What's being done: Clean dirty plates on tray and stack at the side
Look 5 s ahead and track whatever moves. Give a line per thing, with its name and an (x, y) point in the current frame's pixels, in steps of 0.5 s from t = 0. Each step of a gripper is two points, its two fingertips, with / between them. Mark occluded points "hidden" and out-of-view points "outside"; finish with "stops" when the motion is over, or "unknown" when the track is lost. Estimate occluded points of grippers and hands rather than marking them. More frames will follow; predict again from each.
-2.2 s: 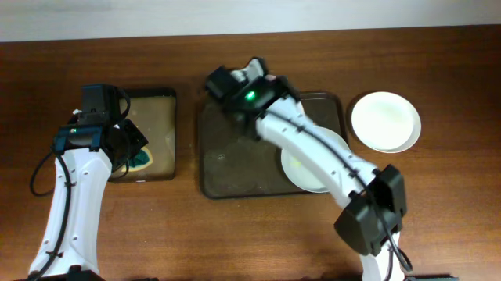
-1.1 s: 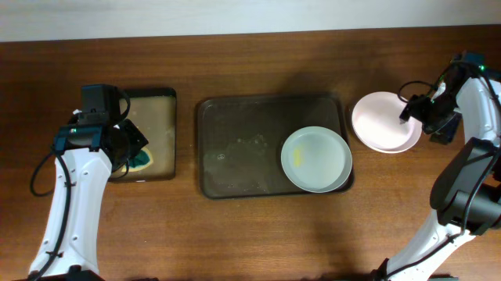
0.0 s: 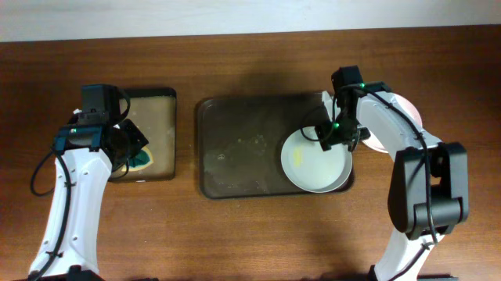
pale blue plate: (316, 159) (298, 160) (290, 159) (268, 158) (246, 161) (241, 163) (239, 163) (240, 162) (240, 162) (246, 150) (264, 126)
green and yellow sponge: (136, 153) (136, 153) (139, 151) (171, 142) (223, 151) (229, 159) (222, 161) (234, 149) (221, 153) (184, 142) (150, 132)
robot's left gripper: (129, 149)/(129, 149) (128, 148)/(128, 148) (128, 148)/(128, 148) (167, 140)/(167, 140) (225, 148)/(225, 148) (247, 158)/(247, 158) (204, 160)/(204, 160) (235, 144)/(235, 144) (211, 152)/(211, 152) (157, 132)/(157, 132) (147, 128)/(147, 128)
robot's right gripper: (323, 146)/(347, 138) (308, 150)/(327, 148) (315, 159)/(327, 160) (301, 156)/(301, 156) (275, 157)/(275, 157) (274, 157)/(274, 157) (271, 159)/(271, 159) (274, 157)/(274, 157) (273, 157)/(273, 157) (276, 156)/(276, 156) (300, 117)/(300, 117)

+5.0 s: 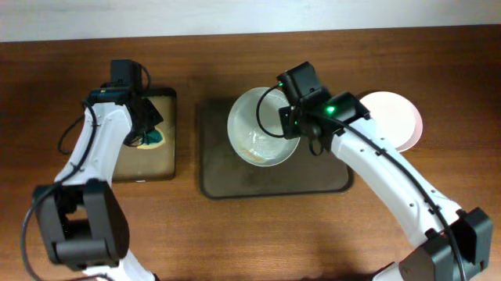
pale blue plate: (264, 126) (268, 120) (273, 114) (277, 109) (282, 114) (300, 118) (339, 119) (379, 120) (387, 120) stops
robot's left gripper: (145, 128)/(145, 128) (143, 140)/(161, 129) (123, 153)/(152, 132) stops
robot's right gripper: (299, 117)/(299, 117) (307, 107)/(308, 107) (288, 88)/(288, 88) (289, 104)/(289, 104) (289, 112)/(289, 111) (380, 98)/(380, 98) (420, 128)/(421, 128) (405, 123)/(431, 141) (372, 153)/(410, 168) (355, 186)/(395, 198) (354, 176)/(392, 179)

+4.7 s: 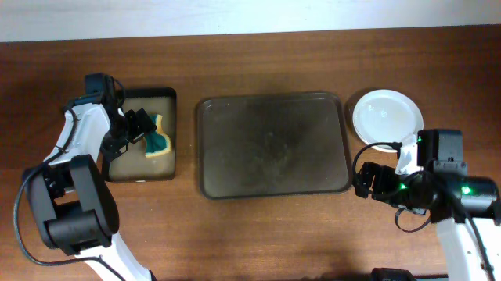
robot's left gripper: (122, 153)/(152, 132) (122, 153)/(152, 132) (122, 153)/(152, 132) (122, 153)/(152, 132) (122, 153)/(152, 132) (122, 153)/(152, 132) (122, 153)/(152, 132) (112, 131)/(142, 108) (87, 116)/(136, 108) (106, 151)/(154, 149) (122, 170)/(165, 169)
robot's right gripper: (354, 181)/(392, 192) (352, 178)/(391, 176) (342, 173)/(380, 165) (349, 168)/(387, 165) (354, 169)/(396, 167) stops

